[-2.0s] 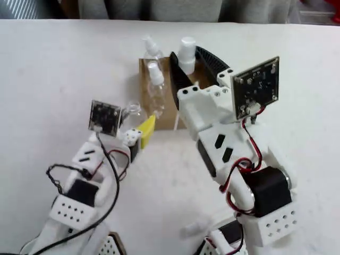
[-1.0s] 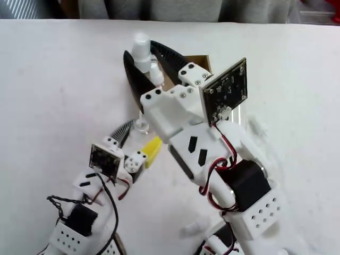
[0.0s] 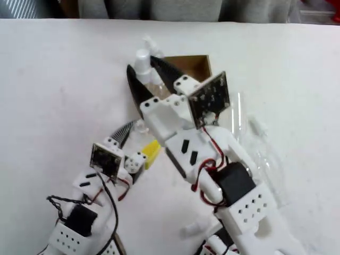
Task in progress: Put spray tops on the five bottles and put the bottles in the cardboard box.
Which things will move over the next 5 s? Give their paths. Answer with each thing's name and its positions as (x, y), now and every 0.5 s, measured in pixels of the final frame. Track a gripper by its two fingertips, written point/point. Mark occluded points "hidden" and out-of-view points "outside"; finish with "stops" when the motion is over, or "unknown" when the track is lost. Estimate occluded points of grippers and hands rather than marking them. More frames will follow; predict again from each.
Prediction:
white spray top: (143, 70) (143, 89) (143, 103) (147, 115) (143, 121) (143, 122) (142, 124) (142, 125) (141, 125) (140, 122) (139, 121)
right gripper: (129, 65)/(151, 56) (131, 85)/(150, 76) (132, 100)/(150, 92) (135, 112)/(154, 105) (132, 119)/(150, 110) (131, 120)/(150, 111) (130, 121)/(146, 112) (130, 123)/(142, 113) (130, 126)/(145, 113) (131, 132)/(157, 110) (138, 122)/(159, 103)

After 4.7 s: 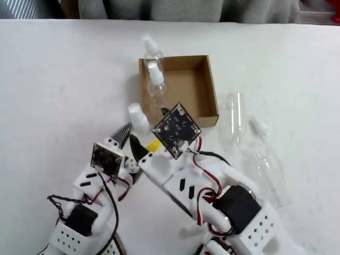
white spray top: (139, 121) (138, 121) hidden hidden hidden (142, 116) (143, 101) (145, 85) (152, 76) (164, 76) (169, 79)
clear plastic bottle: (140, 140) (140, 140) (140, 140) (140, 140) (140, 140) (141, 136) (146, 120) (151, 104) (158, 96) (169, 98) (173, 100)
left gripper: (132, 123)/(161, 136) (132, 123)/(161, 136) (132, 123)/(161, 137) (132, 123)/(161, 137) (133, 123)/(161, 137) (134, 119)/(162, 132) (135, 102)/(168, 113) (137, 85)/(173, 93) (145, 77)/(180, 84) (158, 79)/(189, 85) (164, 82)/(193, 88)
right gripper: (131, 134)/(162, 108) (142, 113)/(158, 99) (131, 95)/(137, 91) (133, 103)/(138, 100) (145, 103)/(150, 101) (162, 106)/(168, 104) (199, 129)/(206, 127) (236, 152)/(245, 151) (258, 167)/(267, 166) stops

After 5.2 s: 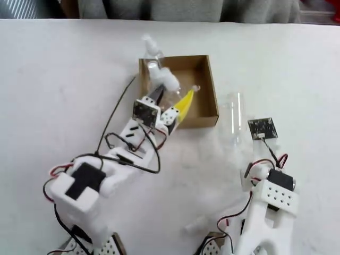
white spray top: (169, 80) (169, 80) (169, 80) (169, 80) (169, 82) (169, 82) (175, 86) stops
left gripper: (165, 83)/(193, 89) (165, 83)/(193, 89) (164, 83)/(192, 90) (164, 84)/(191, 90) (165, 86)/(191, 93) (165, 87)/(191, 94) (169, 92)/(195, 102) (169, 91)/(195, 102) (165, 93)/(193, 104) (156, 103)/(185, 114) (139, 116)/(168, 124)

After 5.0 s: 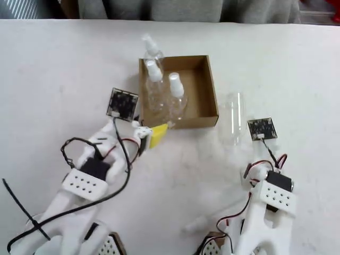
left gripper: (139, 116)/(168, 124) (114, 126)/(127, 128) (104, 145)/(115, 148) (104, 157)/(114, 161) stops
right gripper: (256, 169)/(265, 168) (257, 153)/(266, 150) (241, 133)/(251, 129) (218, 108)/(230, 102) (213, 103)/(225, 97) (208, 98)/(221, 92) (205, 95)/(218, 89) (206, 97)/(218, 91) (207, 99)/(219, 92) (207, 100)/(218, 95) (207, 105)/(214, 101)

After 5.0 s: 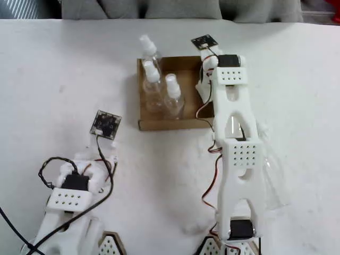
white spray top: (173, 87) (160, 90) (151, 93) (148, 94) (144, 98) (141, 102) stops
clear plastic bottle: (174, 107) (162, 109) (153, 112) (150, 114) (147, 118) (144, 122) stops
clear bottle with spray top: (152, 87) (142, 88) (134, 90) (132, 91) (129, 94) (126, 98) stops
clear bottle with spray top: (151, 60) (144, 61) (138, 62) (137, 64) (135, 66) (133, 68) stops
cardboard box: (176, 93) (166, 96) (158, 98) (156, 100) (153, 104) (151, 108) stops
right gripper: (207, 105)/(214, 101) (197, 108)/(204, 104) (189, 111)/(196, 108) (187, 113)/(193, 110) (184, 117)/(191, 114) (182, 121)/(190, 117) (194, 116)/(204, 111) (223, 102)/(233, 97) (229, 109)/(240, 104) (231, 139)/(241, 134) (234, 189)/(238, 181)

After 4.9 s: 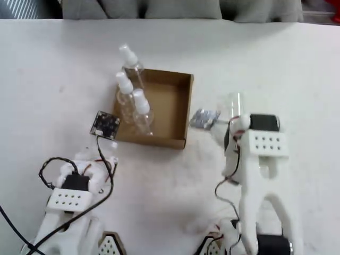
left gripper: (104, 157)/(114, 161) (104, 157)/(114, 161) (103, 157)/(114, 160) (98, 156)/(109, 159) (92, 155)/(103, 157) (89, 154)/(100, 156) stops
right gripper: (234, 183)/(240, 175) (233, 214)/(231, 203) (219, 210)/(216, 198) (209, 217)/(210, 205) (198, 225)/(204, 212) (193, 228)/(201, 217) (194, 227)/(202, 218) (193, 223)/(197, 215) (191, 207)/(194, 198) (200, 206)/(203, 198) (203, 215)/(205, 206)

